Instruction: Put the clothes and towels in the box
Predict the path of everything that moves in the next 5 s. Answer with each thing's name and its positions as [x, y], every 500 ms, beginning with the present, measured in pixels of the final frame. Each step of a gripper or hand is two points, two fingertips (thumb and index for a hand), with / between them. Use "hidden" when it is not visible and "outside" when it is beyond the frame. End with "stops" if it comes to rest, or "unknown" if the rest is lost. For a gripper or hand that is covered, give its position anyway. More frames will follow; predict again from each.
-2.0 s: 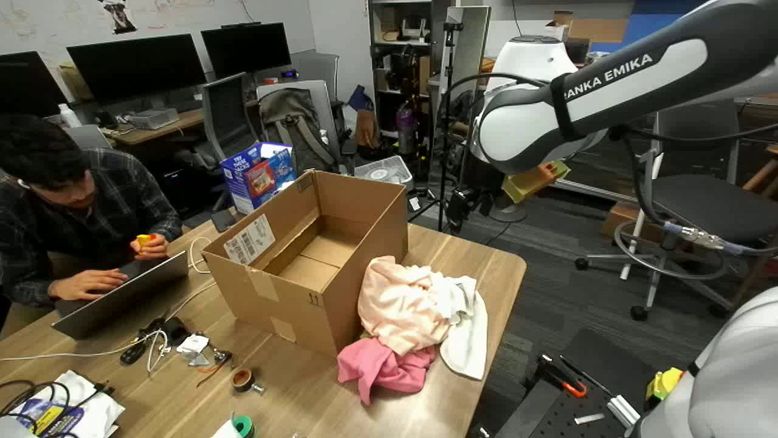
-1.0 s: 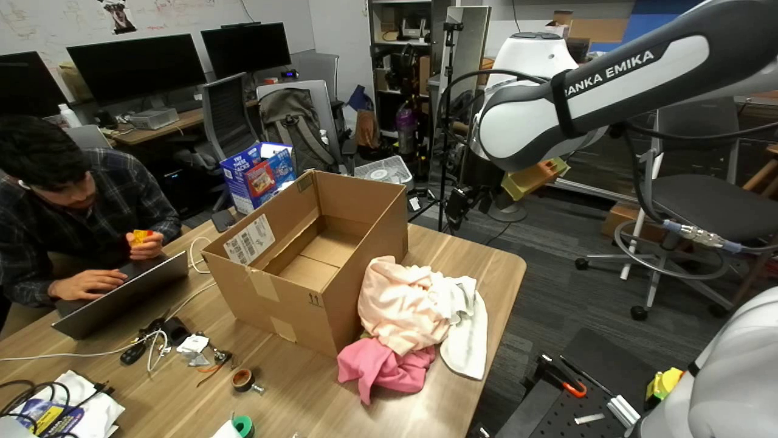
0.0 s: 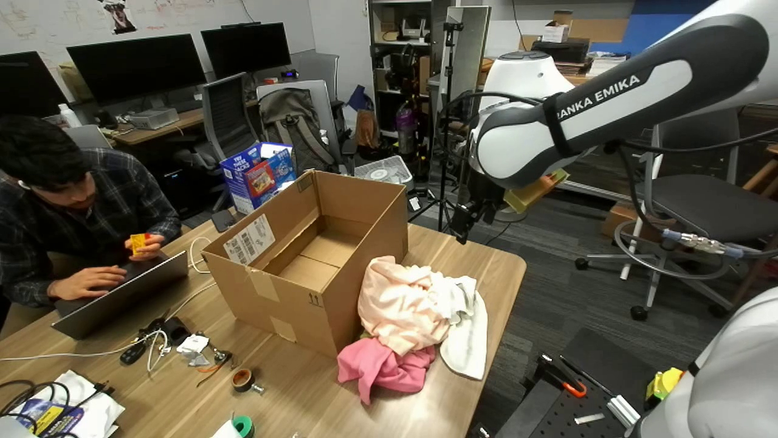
gripper: [487, 221]/[463, 240] [487, 230]/[466, 253] [494, 231]/[473, 256] [494, 246]/[475, 273] [474, 270]/[456, 295] [448, 281]/[431, 304] [438, 285]/[423, 307] [435, 294]/[422, 314] [434, 299]/[423, 319] [438, 300]/[429, 320] [443, 303]/[435, 323]

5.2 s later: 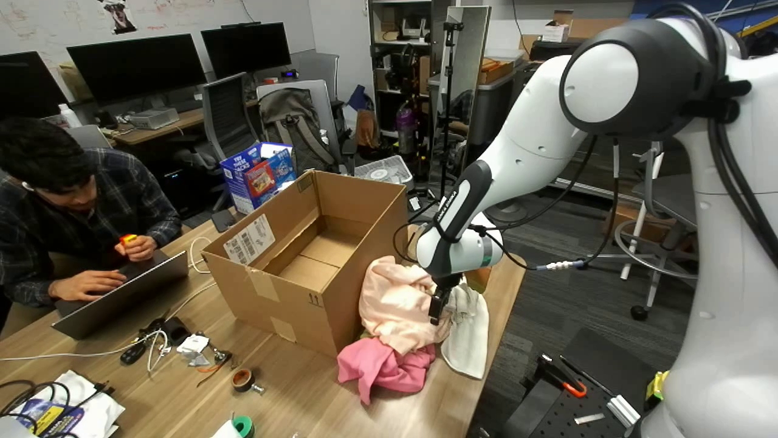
peach garment: [404, 304] [403, 302] [402, 298] [400, 282] [398, 265] [392, 249] [377, 232] [354, 213] [326, 194] [297, 174] [280, 162]
white towel: [463, 327] [461, 325] [459, 321] [456, 314] [453, 307] [445, 297] [432, 285] [415, 271] [392, 259] [369, 246] [350, 238]
pale green cloth: hidden hidden hidden hidden hidden [421, 263] [409, 249] [390, 234] [364, 215] [338, 195] [321, 180]
small colourful puzzle cube: [128, 243] [128, 243] [128, 243] [127, 243] [127, 242] [124, 245] [122, 246] [114, 243] [95, 237] [76, 231] [77, 227]
human hand on the right: [118, 247]/[129, 242] [118, 246]/[129, 241] [118, 244]/[129, 241] [119, 244]/[128, 240] [120, 244]/[128, 240] [118, 246]/[125, 242] [116, 249]/[124, 245] [109, 246]/[115, 243] [91, 238]/[94, 239] [74, 230]/[72, 234] [78, 225]/[76, 230]
gripper: [444, 302]/[436, 322] [440, 305]/[435, 314] [431, 296]/[430, 298] [424, 270]/[422, 272] [426, 244]/[424, 246] [417, 223]/[414, 224] [405, 204]/[402, 205] [390, 182]/[386, 183] [362, 153]/[357, 154] [338, 134]/[332, 133] [309, 124]/[303, 122]

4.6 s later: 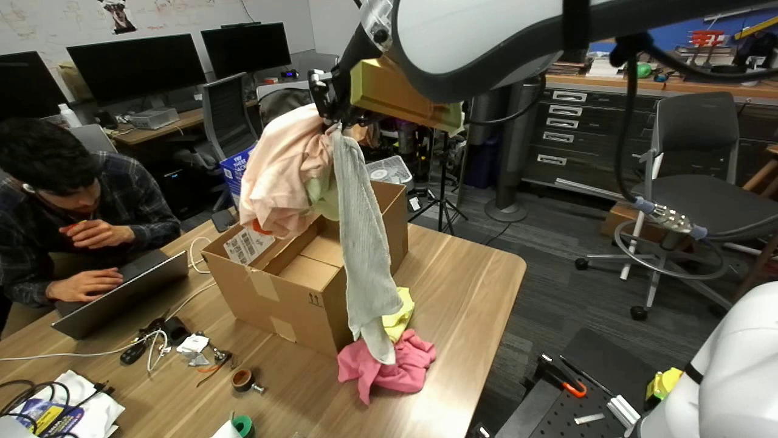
peach garment: [292, 170] [277, 160] [261, 150] [243, 144] [201, 130] [157, 103] [147, 76] [158, 41] [177, 13] [196, 2] [207, 6]
white towel: [365, 243] [346, 237] [328, 231] [312, 228] [278, 218] [242, 196] [240, 174] [246, 151] [256, 126] [263, 107] [264, 103]
pale green cloth: [333, 191] [317, 178] [302, 165] [286, 157] [252, 144] [215, 122] [204, 97] [213, 64] [231, 37] [246, 23] [246, 30]
small colourful puzzle cube: [72, 230] [79, 226] [86, 222] [91, 223] stops
human hand on the right: [70, 229]/[68, 234] [80, 224]/[78, 229] [89, 220]/[87, 223] [94, 218]/[89, 226] stops
gripper: [333, 133]/[327, 132] [304, 122]/[297, 119] [290, 109]/[283, 106] [281, 104]/[275, 101] [230, 92]/[222, 88] [193, 56]/[186, 51] [178, 24]/[170, 18] outside outside outside outside

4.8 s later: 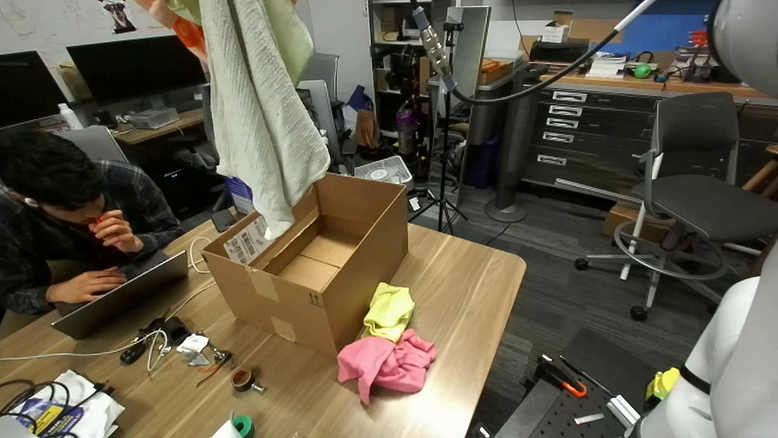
peach garment: [198, 2] [221, 12] [260, 89] [316, 268] stops
white towel: [261, 99] [267, 109] [271, 117] hidden hidden hidden hidden hidden hidden hidden hidden
pale green cloth: [244, 19] [249, 47] [253, 67] hidden hidden hidden hidden hidden hidden hidden hidden
human hand on the right: [98, 219]/[94, 230] [94, 220]/[89, 230] [92, 220]/[86, 230] [93, 220]/[88, 229] [91, 221]/[85, 230] stops
gripper: outside outside outside outside outside outside [451, 36]/[404, 24] [490, 102]/[449, 109] [499, 141]/[466, 160] [501, 169]/[477, 197] [507, 200]/[489, 230]

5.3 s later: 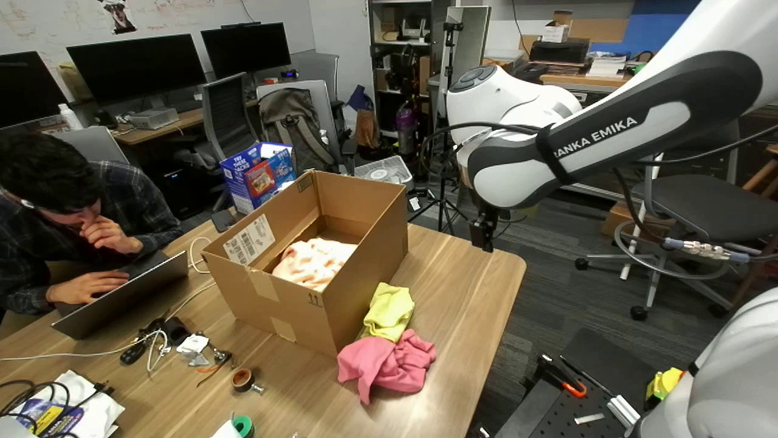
gripper: [505, 216]/[490, 247] [489, 250]/[478, 279] [467, 278]/[458, 306] [448, 296]/[439, 322] [423, 303]/[415, 328] [413, 309]/[409, 335] [413, 315]/[411, 342] [411, 320]/[410, 347] [413, 323]/[412, 351] [412, 326]/[410, 354] [411, 339]/[410, 369]

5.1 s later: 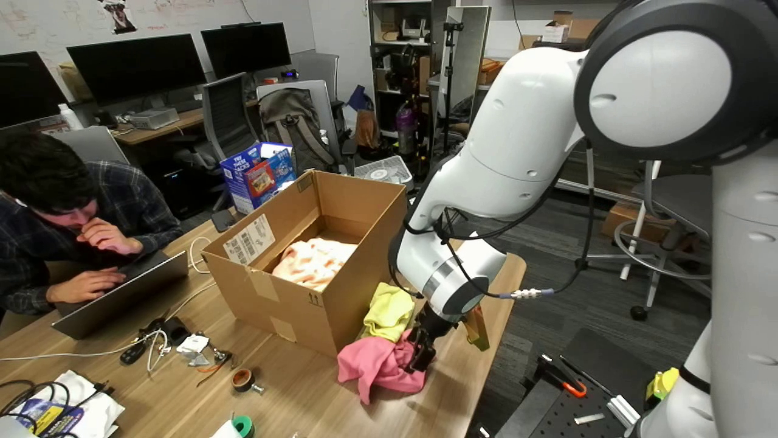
pink cloth: [385, 364] [384, 364] [383, 365] [382, 365] [381, 365] [377, 367] [372, 363] [373, 340] [381, 303] [388, 268] [388, 249]
gripper: [411, 341]/[410, 371] [410, 353]/[409, 383] [403, 357]/[401, 387] [398, 359]/[396, 388] [394, 360]/[392, 389] [388, 366]/[386, 379] [384, 366]/[383, 370] [381, 338]/[380, 342] [392, 297]/[390, 301] [401, 261]/[399, 265] [403, 239]/[401, 243]

